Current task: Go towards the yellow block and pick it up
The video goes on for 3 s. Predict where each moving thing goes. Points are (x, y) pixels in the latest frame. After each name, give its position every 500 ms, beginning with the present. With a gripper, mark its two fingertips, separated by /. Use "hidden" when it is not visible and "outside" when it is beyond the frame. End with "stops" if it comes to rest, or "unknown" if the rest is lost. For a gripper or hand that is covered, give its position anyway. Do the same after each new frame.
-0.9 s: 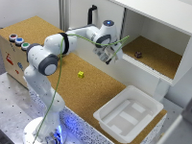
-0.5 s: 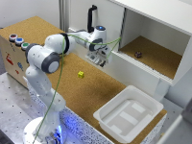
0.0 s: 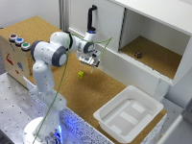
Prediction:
gripper: (93, 67)/(84, 64) (90, 71)/(81, 68) (90, 72)/(81, 69) (89, 72)/(80, 69) (88, 71)/(79, 69) (88, 72)/(78, 69) (85, 71)/(81, 70)

